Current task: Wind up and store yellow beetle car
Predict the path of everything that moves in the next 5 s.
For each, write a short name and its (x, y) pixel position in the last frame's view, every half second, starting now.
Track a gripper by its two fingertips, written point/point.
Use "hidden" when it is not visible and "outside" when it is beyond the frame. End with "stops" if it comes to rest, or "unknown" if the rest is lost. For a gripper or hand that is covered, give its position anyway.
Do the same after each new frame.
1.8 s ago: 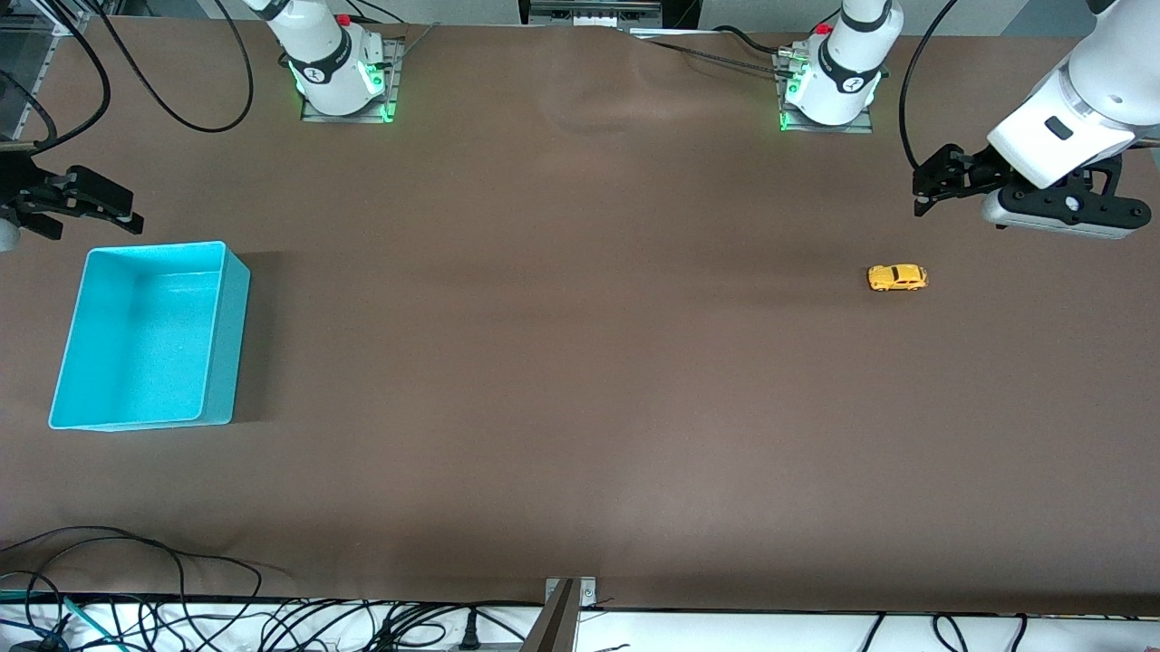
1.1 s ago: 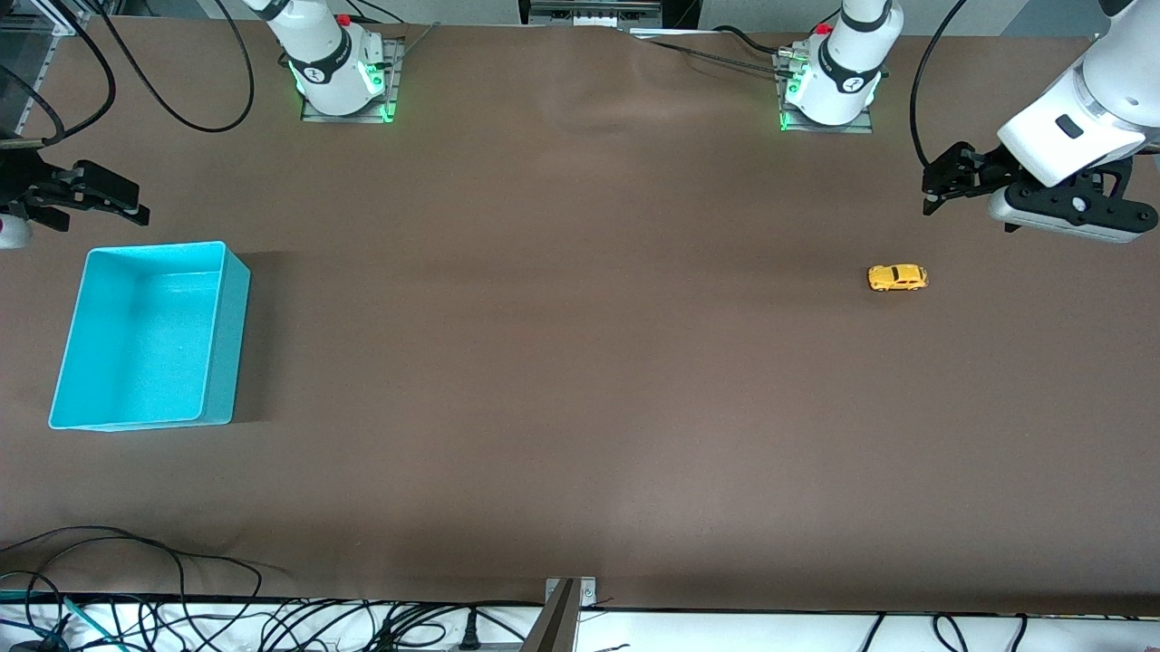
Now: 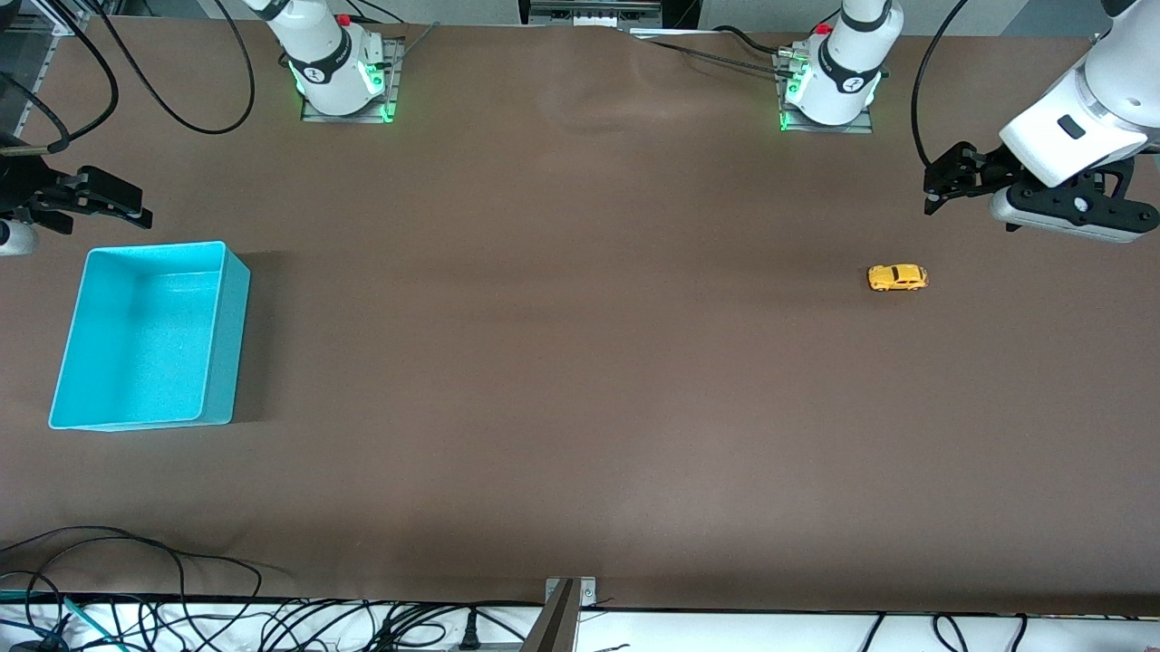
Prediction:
robot's left gripper: (931, 207)/(1005, 222) (933, 211)/(1006, 225) (937, 213)/(1011, 226) (945, 214)/(1018, 227) (947, 216)/(1020, 228) (957, 218)/(1031, 229) (961, 225)/(1033, 235) (976, 220)/(1039, 253) (960, 228)/(999, 275) (948, 245)/(969, 293) (934, 259)/(944, 305)
robot's right gripper: (73, 227)/(145, 221) (62, 226)/(136, 220) (64, 233)/(138, 227) (75, 242)/(146, 236) (76, 245)/(147, 240) (76, 245)/(147, 240) (78, 247)/(149, 242) (80, 249)/(150, 244) stops

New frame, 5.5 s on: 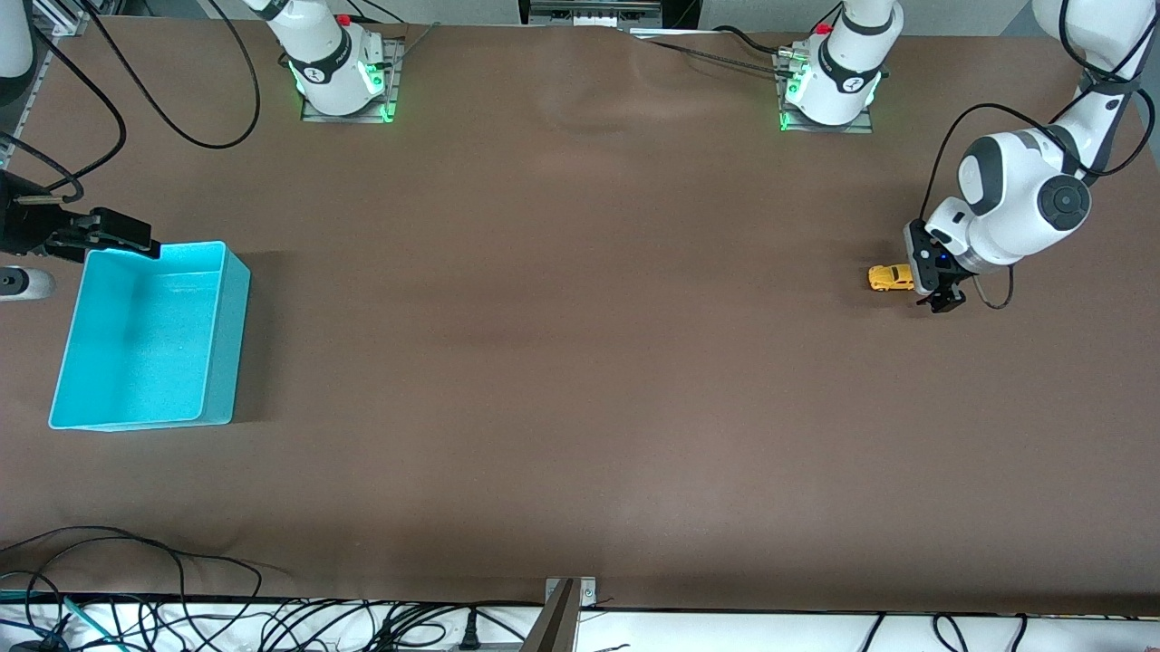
yellow beetle toy car: (897, 277) (897, 277) (897, 279) (888, 305) (848, 339) (859, 345) (882, 346) (923, 346) (942, 347) (959, 349) (968, 350)
robot's left gripper: (914, 259)/(924, 302) (906, 257)/(915, 300) (895, 268)/(900, 297) (887, 296)/(890, 316) (844, 331)/(847, 352) (847, 338)/(850, 360) (878, 338)/(881, 359) (922, 338)/(924, 359) (952, 340)/(954, 361) (965, 341)/(967, 362) (967, 341)/(969, 362)

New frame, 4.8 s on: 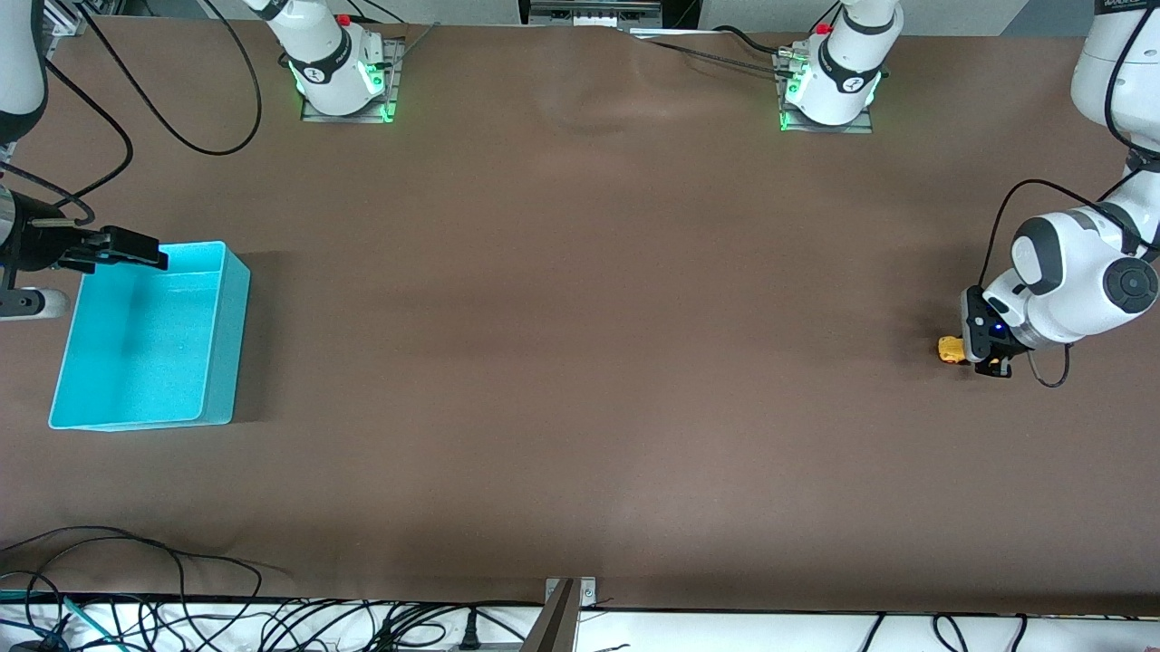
yellow beetle toy car: (968, 350) (968, 350) (963, 350) (843, 346) (577, 353) (364, 372) (283, 384) stops
robot's left gripper: (966, 341)/(968, 362) (967, 341)/(969, 362) (967, 323)/(968, 366) (976, 321)/(976, 368) (993, 317)/(994, 367) (1002, 310)/(1009, 363) (1004, 312)/(1023, 366) (1004, 291)/(1049, 342) (992, 257)/(1064, 292) (1001, 211)/(1083, 230) (990, 211)/(1070, 226)
robot's right gripper: (96, 267)/(162, 263) (95, 268)/(162, 263) (92, 269)/(159, 265) (85, 271)/(153, 268) (74, 275)/(142, 273) (66, 277)/(134, 271) (79, 279)/(148, 271) (130, 315)/(191, 280) (170, 356)/(220, 312) (206, 372)/(241, 322) (233, 380)/(258, 330)

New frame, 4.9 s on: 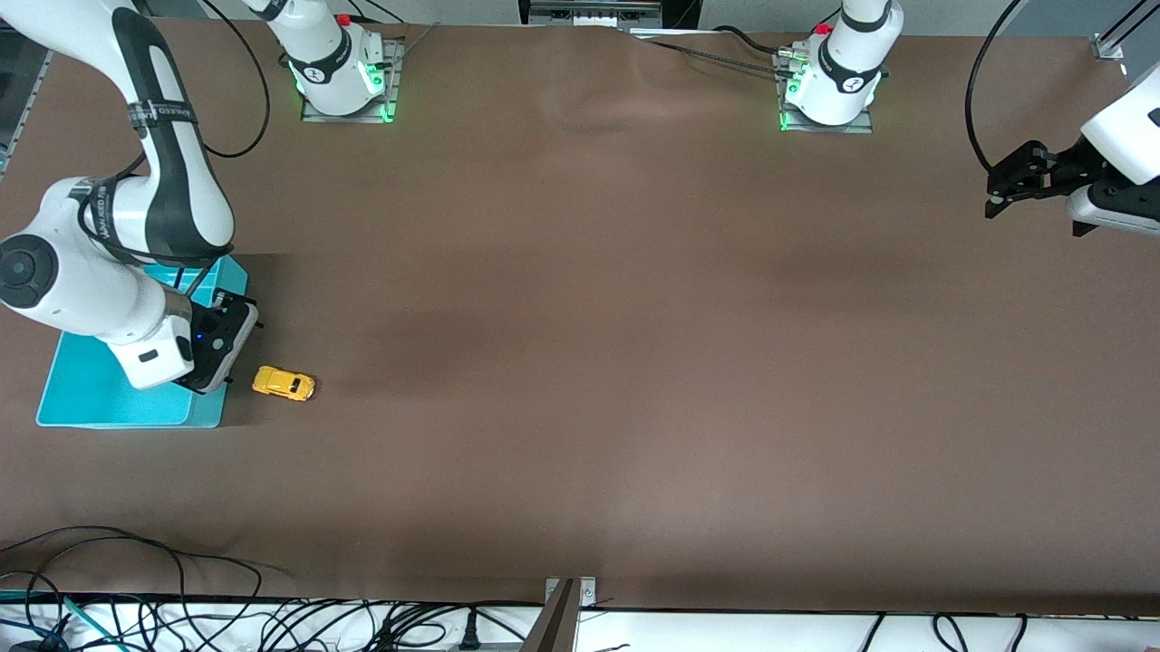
yellow beetle toy car: (283, 384) (283, 384) (283, 384) (283, 384) (283, 384) (284, 384) (286, 388) (270, 381) (237, 362) (201, 344) (165, 326)
robot's left gripper: (992, 211)/(1072, 227) (981, 212)/(1061, 225) (971, 216)/(1048, 230) (973, 217)/(1051, 231) (972, 216)/(1050, 230) stops
robot's right gripper: (228, 378)/(255, 328) (244, 388)/(266, 339) (258, 391)/(279, 343) (269, 401)/(287, 354) (274, 402)/(292, 356) (280, 403)/(295, 362) (287, 401)/(295, 378) (271, 398)/(278, 373) (217, 360)/(223, 334) (155, 341)/(158, 315) (151, 336)/(151, 311)

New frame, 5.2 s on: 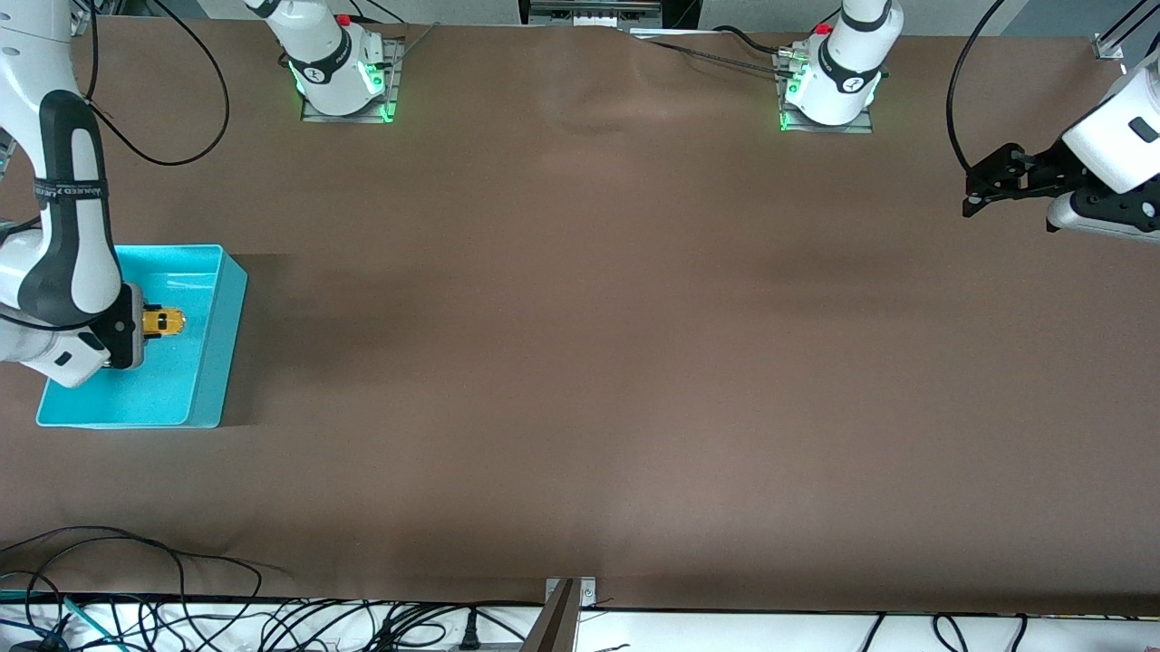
robot's right gripper: (156, 335)/(155, 310) (155, 333)/(155, 309) (159, 336)/(159, 313) (159, 343)/(158, 304) (136, 345)/(138, 296) (89, 328)/(111, 276) (91, 334)/(134, 290) (92, 330)/(145, 295) (107, 300)/(167, 277) (123, 270)/(191, 270) (149, 245)/(217, 255)

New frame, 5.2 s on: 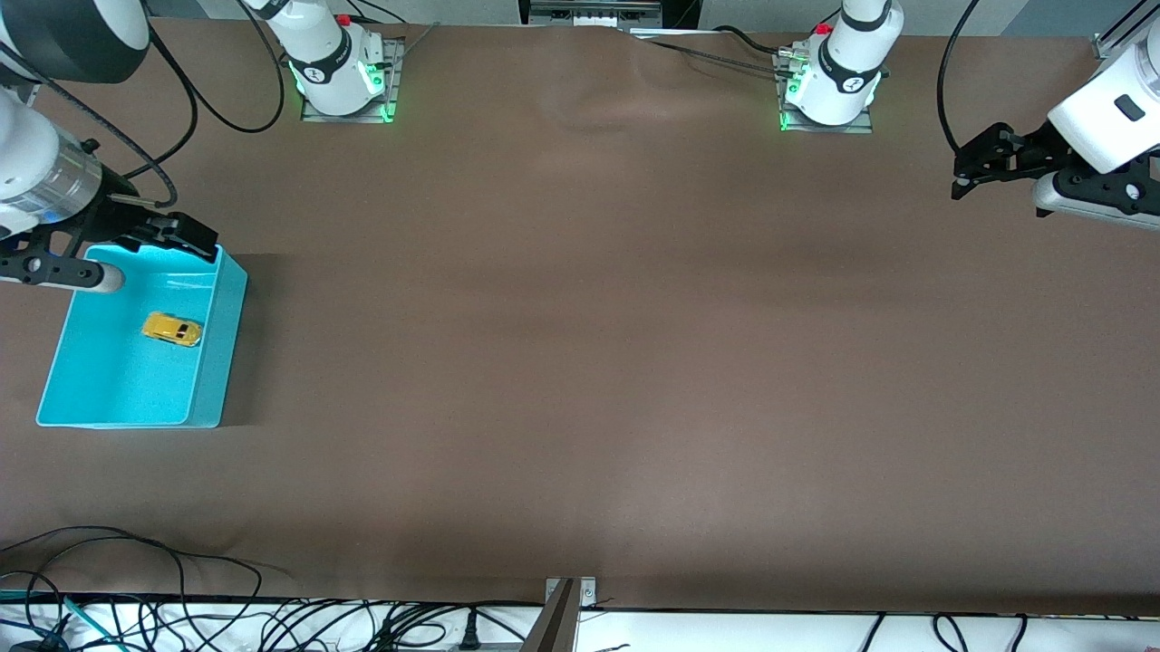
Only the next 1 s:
robot's right gripper: (139, 246)/(209, 255) (80, 239)/(152, 246) (77, 237)/(151, 243)

